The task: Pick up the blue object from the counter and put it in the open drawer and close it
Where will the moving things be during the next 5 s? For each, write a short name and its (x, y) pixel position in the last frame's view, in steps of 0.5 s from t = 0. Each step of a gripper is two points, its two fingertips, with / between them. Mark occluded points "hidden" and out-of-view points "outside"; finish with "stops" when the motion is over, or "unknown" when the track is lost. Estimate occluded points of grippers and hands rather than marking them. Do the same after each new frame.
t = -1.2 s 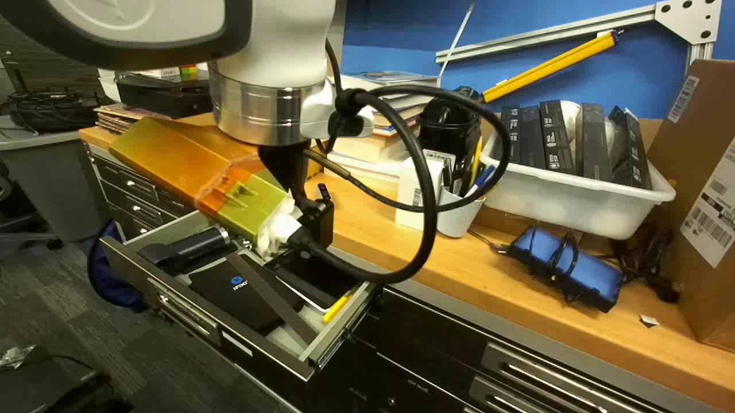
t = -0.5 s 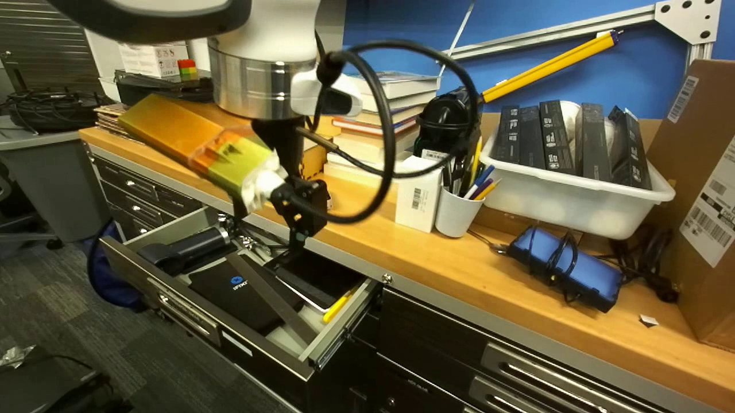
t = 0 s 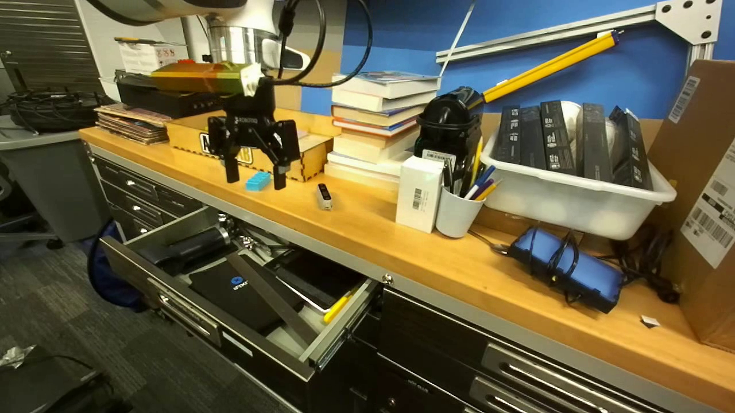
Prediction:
blue toy brick: (258, 181) (258, 181) (258, 181) (258, 181) (261, 182) (265, 192) (260, 222) (246, 262) (252, 279) stops
gripper: (280, 189)/(236, 183) (294, 180)/(253, 180) (275, 180)/(237, 178) (271, 182)/(238, 178) (271, 188)/(252, 185) (275, 192)/(263, 191) (269, 226)/(254, 224) (257, 263)/(239, 260) (245, 290)/(206, 277) (203, 318)/(167, 298) (197, 337)/(163, 315)

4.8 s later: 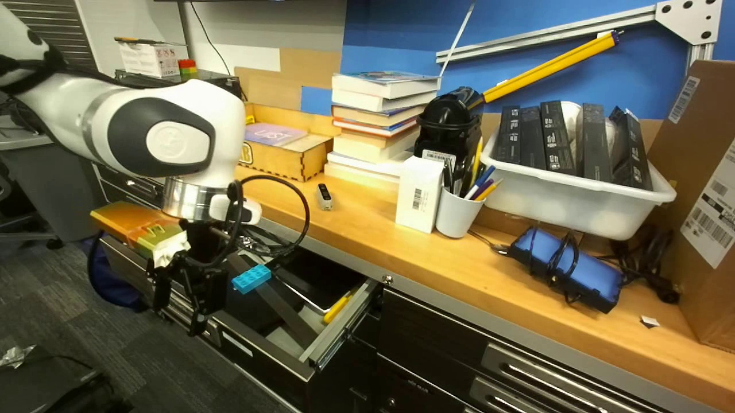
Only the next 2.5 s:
blue toy brick: (252, 279) (253, 278) (272, 264) hidden hidden hidden
black drawer with metal handle: (239, 293) (241, 291) (259, 283) (270, 278) (280, 272) (285, 270)
gripper: (197, 332)/(162, 309) (199, 339)/(166, 316) (221, 319)/(195, 297) (255, 294)/(236, 275) (277, 275)/(266, 260) (276, 253)/(264, 238)

